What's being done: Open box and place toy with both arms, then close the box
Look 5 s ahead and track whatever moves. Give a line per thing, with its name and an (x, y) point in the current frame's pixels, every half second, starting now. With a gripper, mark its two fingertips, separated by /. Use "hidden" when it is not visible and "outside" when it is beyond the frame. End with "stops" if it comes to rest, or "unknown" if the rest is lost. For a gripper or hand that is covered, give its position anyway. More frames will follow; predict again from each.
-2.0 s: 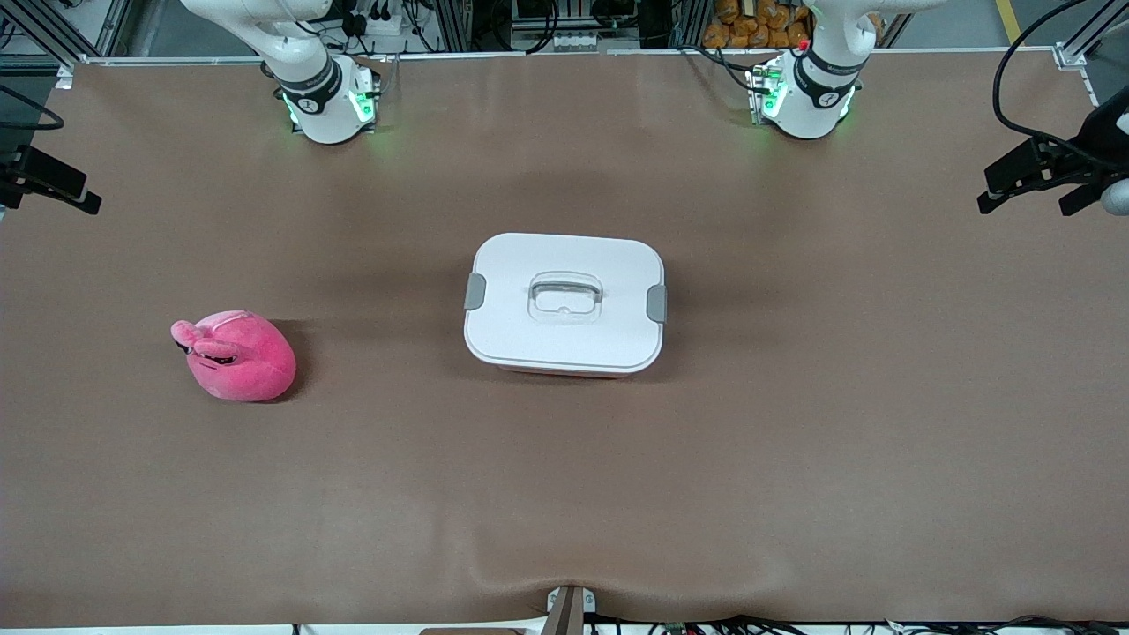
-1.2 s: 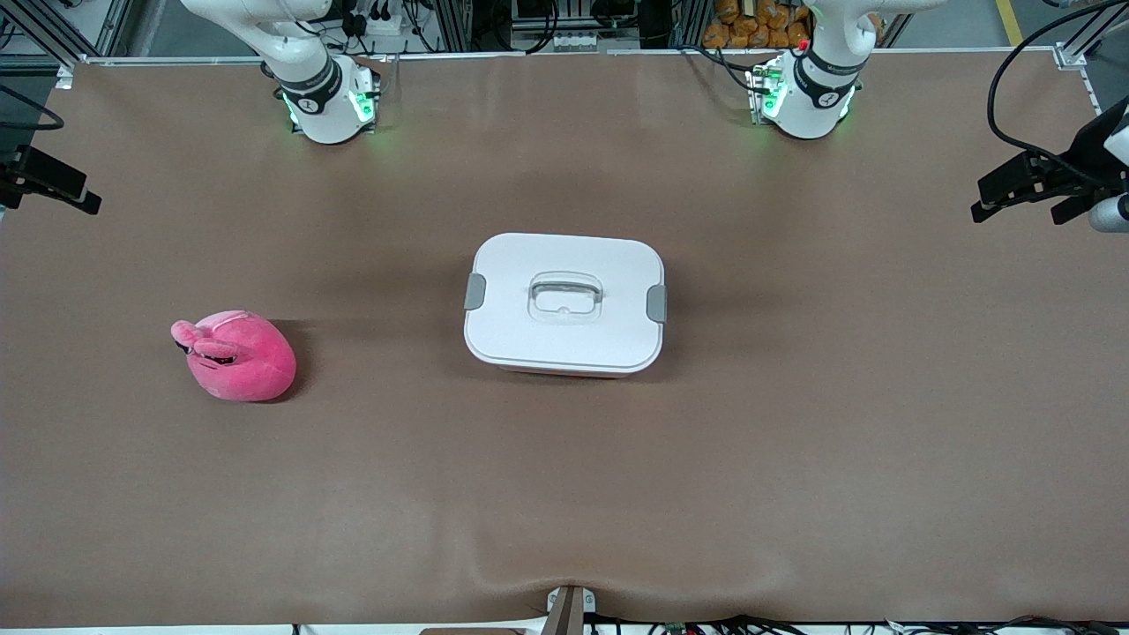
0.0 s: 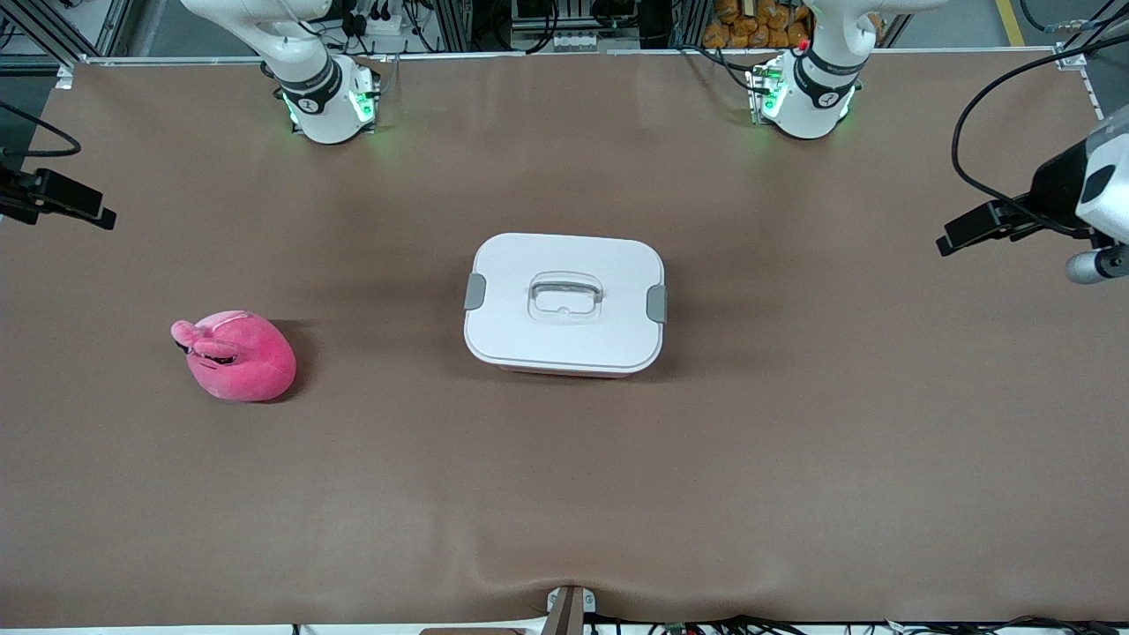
pink plush toy: (236, 356) (236, 356) (236, 356) (236, 356) (236, 356) (236, 356) (236, 356) (239, 358) (243, 360) (245, 363) (225, 385)
robot's left gripper: (943, 249)/(1006, 236) (912, 260)/(972, 238) (849, 282)/(900, 247) (802, 299)/(845, 257) (757, 309)/(793, 261) (718, 316)/(744, 263) (676, 326)/(691, 270) (634, 327)/(645, 272) (609, 332)/(615, 280) (582, 328)/(584, 277) (560, 316)/(561, 268)
robot's right gripper: (40, 217)/(111, 222) (64, 255)/(134, 240) (108, 308)/(168, 270) (145, 345)/(190, 296) (181, 357)/(214, 306) (196, 369)/(221, 318) (199, 375)/(222, 327) (203, 374)/(218, 340) (216, 364)/(221, 351) (214, 365)/(216, 358) (184, 380)/(187, 374)

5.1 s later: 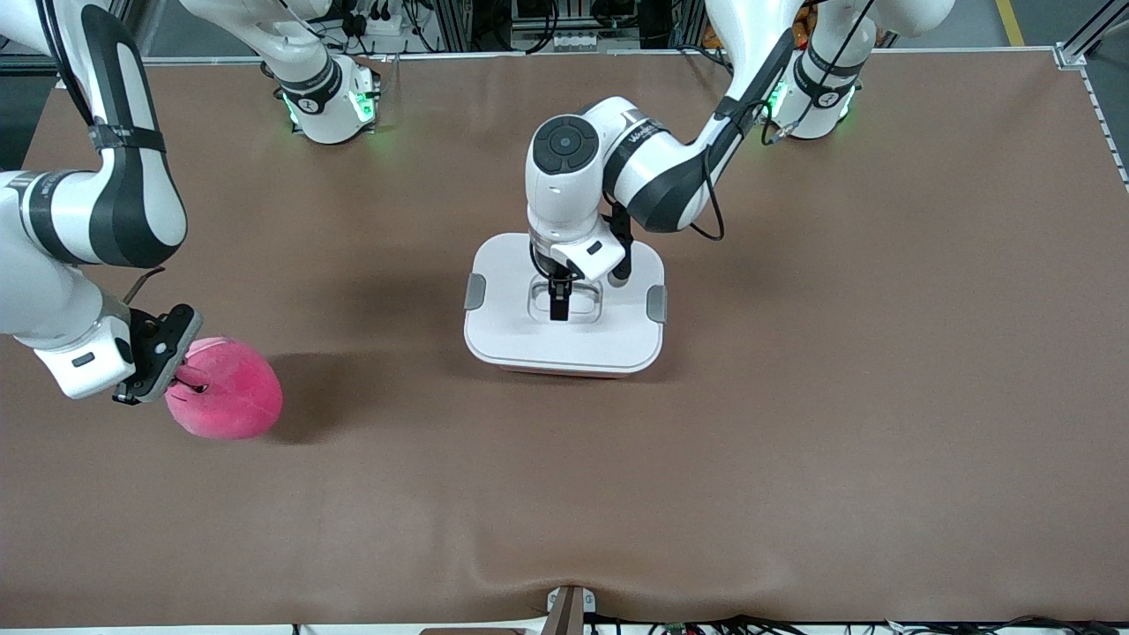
pink plush toy: (222, 388) (248, 367) (308, 347) (353, 331) (378, 324) (369, 329) (360, 332) stops
robot's left gripper: (558, 314)/(559, 266) (564, 317)/(565, 269) (567, 316)/(567, 270) (566, 310)/(566, 277) (566, 306)/(566, 281) (566, 302)/(566, 286) (566, 297)/(566, 291) (566, 296)/(566, 292) (565, 295)/(565, 292) (559, 289)/(559, 286) (560, 280)/(561, 277)
robot's right gripper: (184, 381)/(187, 375) (208, 359)/(212, 354) (272, 336)/(278, 331) (324, 318)/(330, 315) (349, 308)/(355, 307) (339, 314)/(345, 313) (319, 321)/(325, 319) stops

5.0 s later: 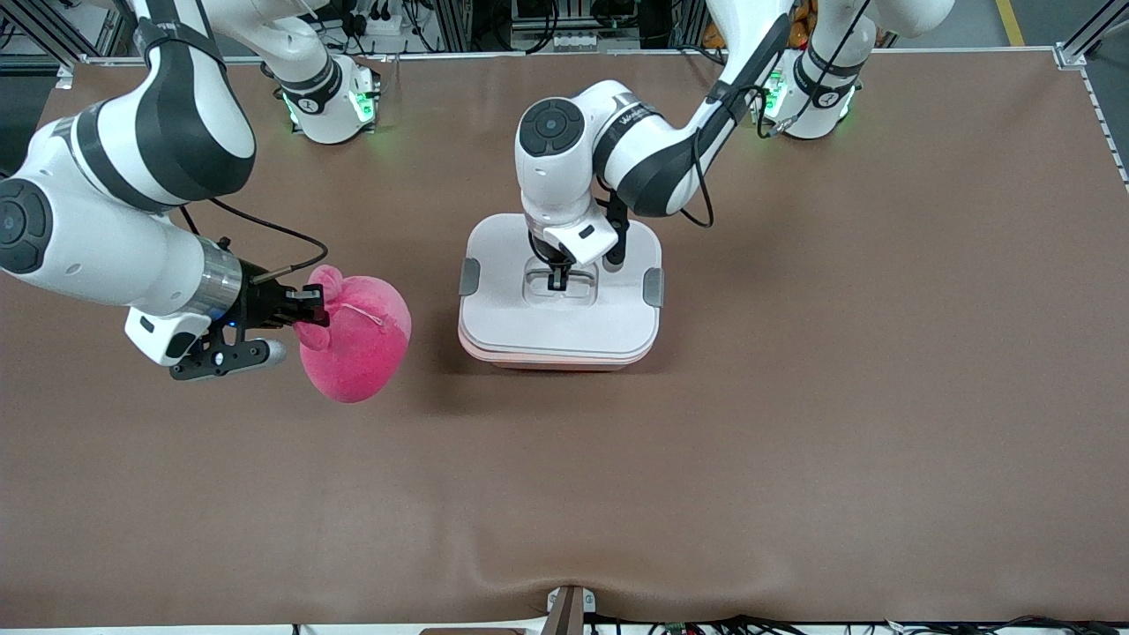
pink plush toy: (355, 333) (355, 333) (402, 313) (466, 294) (504, 288) (514, 296) (524, 304) (543, 309) (559, 310) stops
white box lid with grey handle: (561, 286) (581, 288) (647, 322) (710, 339) (760, 351) (786, 353) (801, 349) stops
robot's left gripper: (560, 280)/(561, 277) (581, 281)/(581, 277) (649, 318)/(649, 314) (723, 339)/(723, 335) (763, 346)/(763, 341) (794, 349)/(794, 345) (807, 343)/(807, 339) stops
robot's right gripper: (319, 321)/(325, 319) (322, 320)/(328, 318) (379, 296)/(385, 295) (460, 260)/(466, 259) (483, 274)/(489, 273) (496, 288)/(501, 286) (503, 308)/(508, 307) (541, 308)/(546, 308) (586, 309)/(591, 309) (591, 315)/(614, 312) (566, 322)/(617, 317)

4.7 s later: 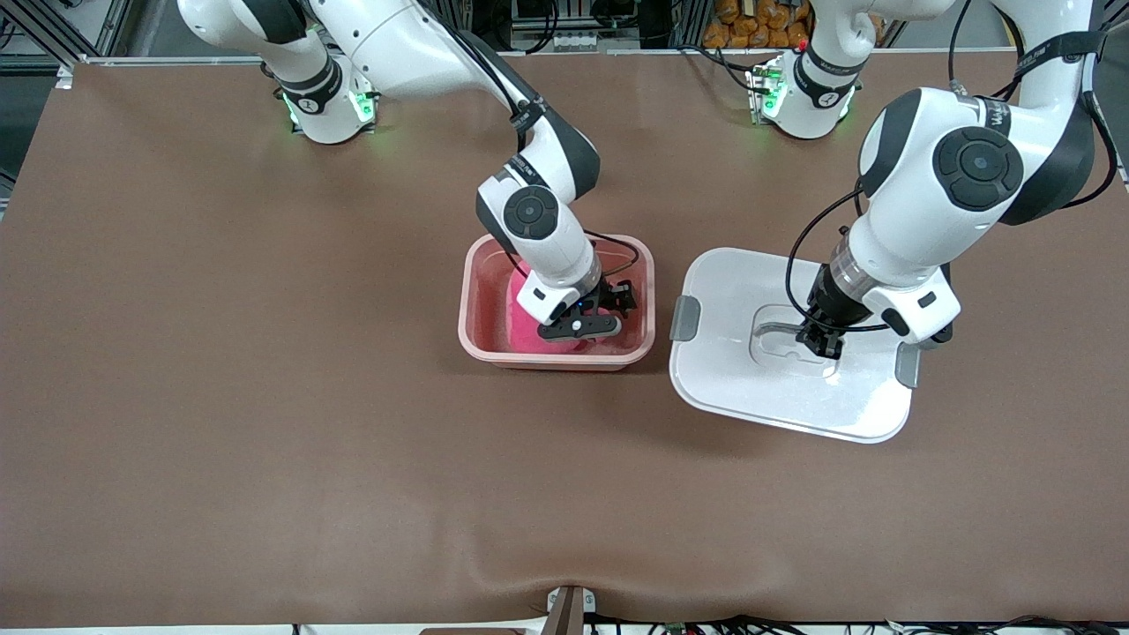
white box lid with grey handle: (794, 346) (794, 346) (772, 338) (732, 331) (680, 323) (629, 316) (596, 320) (577, 308) (563, 300) stops
robot's left gripper: (802, 340)/(802, 336) (802, 340)/(802, 336) (789, 335)/(789, 331) (727, 319)/(727, 315) (670, 315)/(670, 311) (633, 312)/(633, 308) (599, 316)/(599, 312) (579, 303)/(579, 299) (564, 293)/(564, 290) stops
robot's right gripper: (583, 319)/(623, 314) (548, 322)/(601, 318) (428, 343)/(485, 344) (288, 331)/(347, 326) (145, 287)/(209, 276) (66, 206)/(140, 197) (52, 190)/(125, 185) (54, 197)/(126, 194) (44, 207)/(116, 204) stops

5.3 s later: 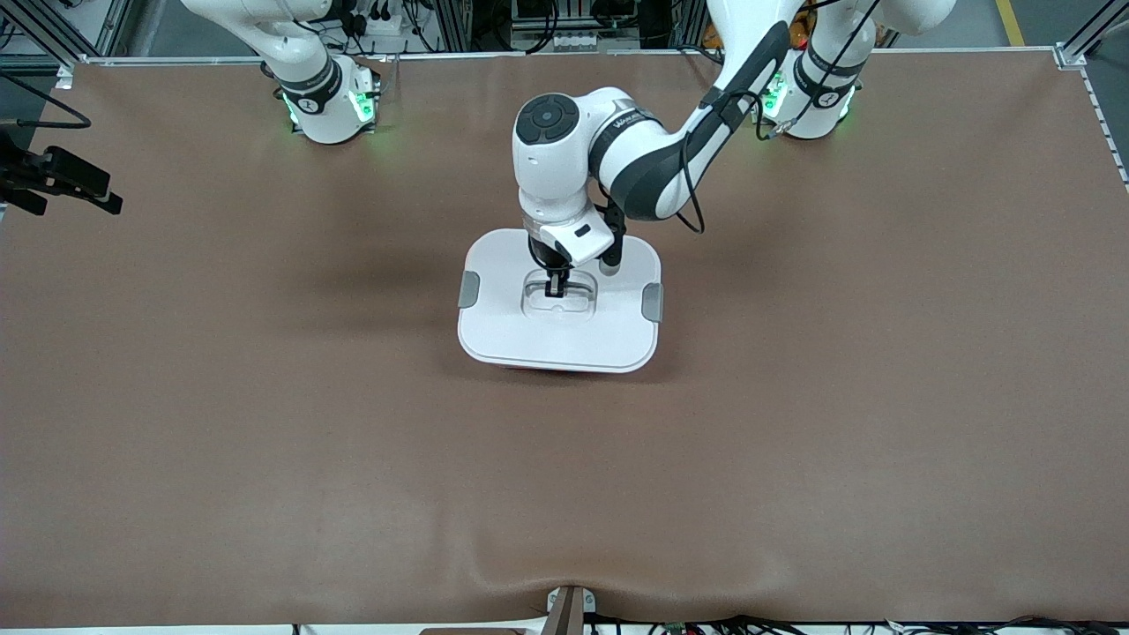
robot's left gripper: (559, 293)/(560, 290) (559, 293)/(559, 290) (557, 294)/(557, 291) (560, 296)/(560, 292) (559, 296)/(560, 292) (560, 296)/(560, 292) (558, 296)/(559, 292) (557, 296)/(557, 293) (556, 296)/(557, 292) (554, 301)/(555, 283) (553, 311)/(556, 267)

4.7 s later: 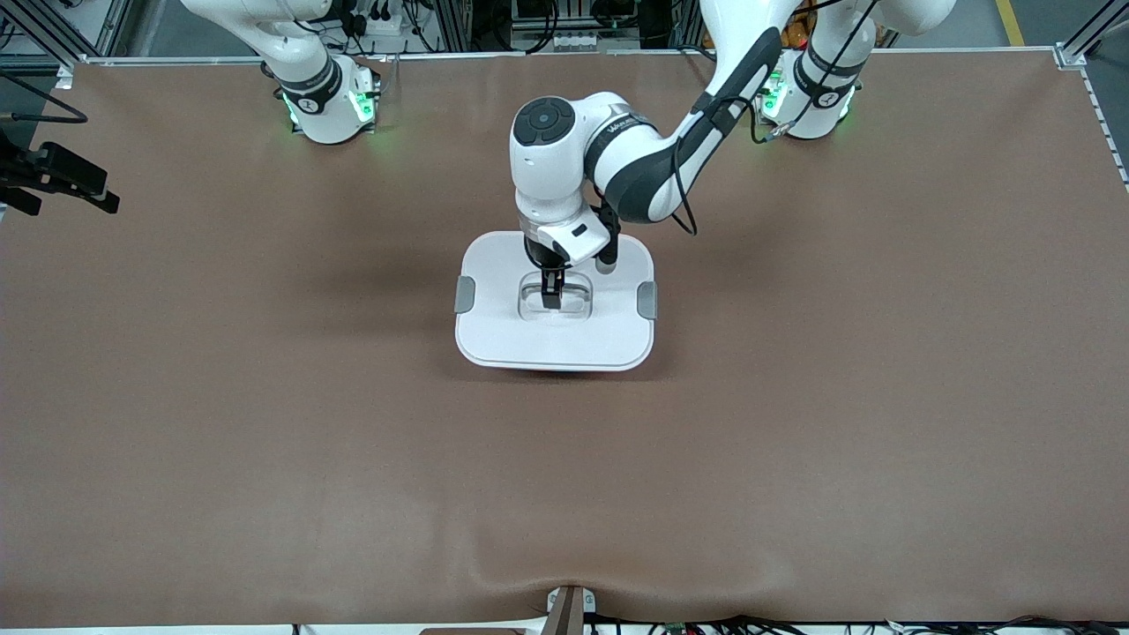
robot's left gripper: (553, 306)/(556, 275) (561, 310)/(566, 264) (602, 331)/(611, 282) (659, 348)/(677, 297) (722, 365)/(748, 314) (803, 373)/(837, 324) (904, 340)/(954, 301) (980, 273)/(1043, 242) (992, 195)/(1065, 172) (1014, 195)/(1091, 183) (1007, 210)/(1083, 199)

